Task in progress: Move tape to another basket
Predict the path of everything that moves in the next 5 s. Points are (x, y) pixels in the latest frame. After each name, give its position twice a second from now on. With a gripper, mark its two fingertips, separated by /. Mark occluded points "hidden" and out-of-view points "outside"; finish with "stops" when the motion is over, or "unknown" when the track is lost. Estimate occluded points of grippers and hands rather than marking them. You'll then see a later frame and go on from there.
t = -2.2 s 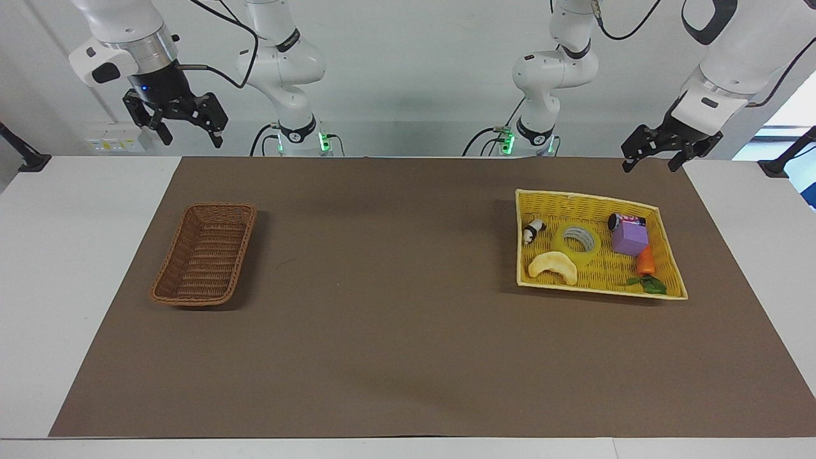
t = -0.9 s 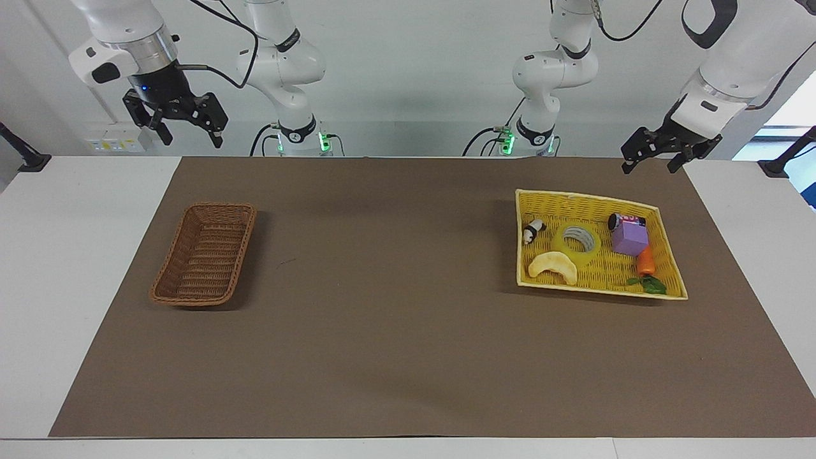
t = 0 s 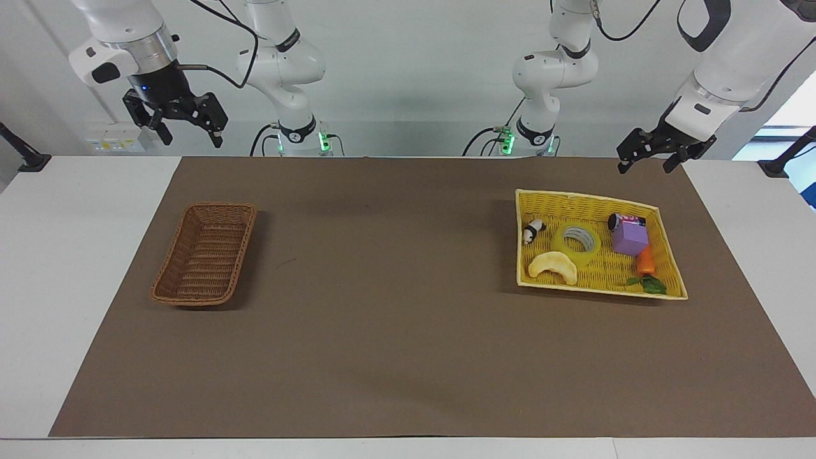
robot's left gripper: (625, 170)/(667, 169) (623, 170)/(664, 169) (620, 172)/(662, 171) (619, 174)/(660, 173) (618, 177)/(659, 175) (617, 182)/(657, 180) (613, 199)/(651, 198) (603, 214)/(641, 218) (588, 229)/(623, 239) (588, 240)/(621, 251) (585, 251)/(599, 255)

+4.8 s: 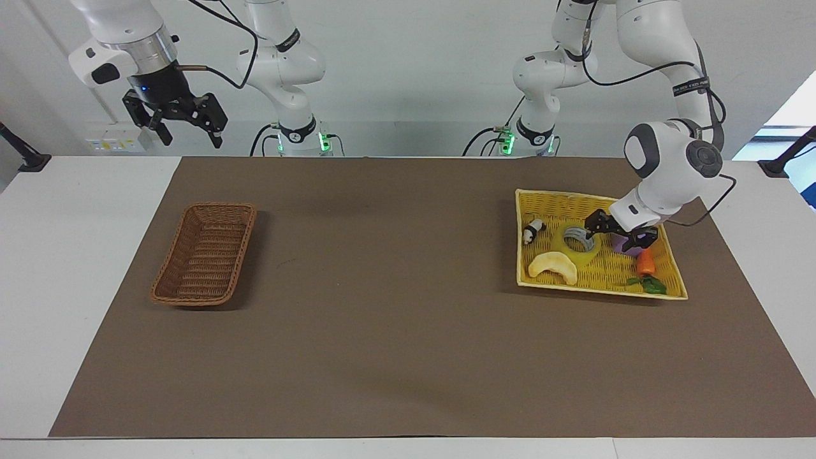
yellow tape roll: (578, 242) (580, 245) (586, 241) (595, 227) (576, 197) (511, 194) (450, 189) (408, 183) (399, 179) (396, 179) (387, 187)
robot's left gripper: (583, 246)/(610, 254) (588, 253)/(596, 255) (599, 249)/(607, 251) (618, 227)/(626, 228) (601, 203)/(609, 203) (531, 200)/(539, 199) (468, 206)/(475, 206) (419, 188)/(426, 187) (408, 184)/(415, 183) (403, 185)/(415, 184) (426, 195)/(453, 191)
robot's right gripper: (170, 142)/(217, 145) (170, 142)/(217, 145) (171, 142)/(218, 145) (183, 143)/(231, 144) (205, 143)/(251, 141) (285, 148)/(327, 141) (341, 163)/(375, 157) (375, 183)/(406, 178) (379, 185)/(402, 180) (386, 186)/(396, 184) (384, 188)/(385, 188)

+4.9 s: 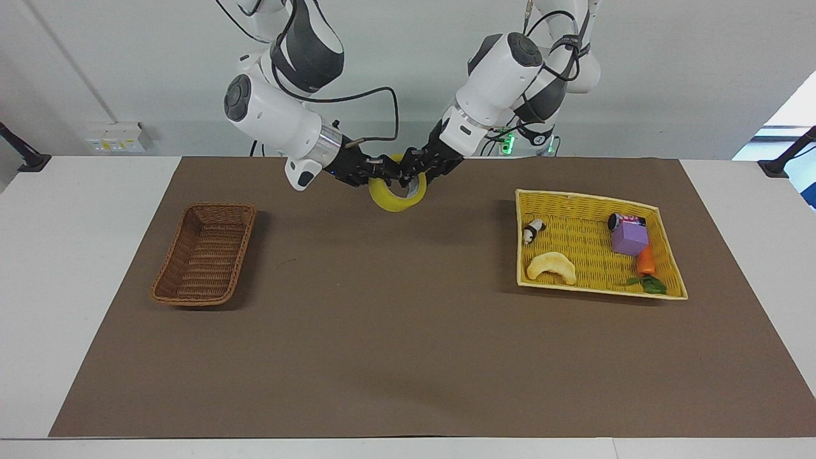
yellow tape roll: (396, 184) (330, 206) (275, 213) (232, 221) (217, 236) (214, 241) (207, 247) (201, 251) stops
robot's left gripper: (417, 191)/(445, 188) (503, 226)/(521, 214) (571, 231)/(602, 226) (604, 200)/(647, 200) (613, 177)/(657, 176) (613, 178)/(657, 177) (637, 178)/(680, 175) (642, 178)/(684, 174) (631, 172)/(676, 173) (640, 169)/(685, 169) (640, 169)/(685, 169)
robot's right gripper: (387, 187)/(388, 187) (322, 211)/(323, 210) (233, 222)/(234, 222) (213, 236)/(214, 236) (209, 241)/(209, 241) (202, 246)/(213, 244) (183, 248)/(214, 243) (164, 257)/(203, 251) (194, 225)/(235, 227) (184, 178)/(227, 181) (163, 131)/(209, 136)

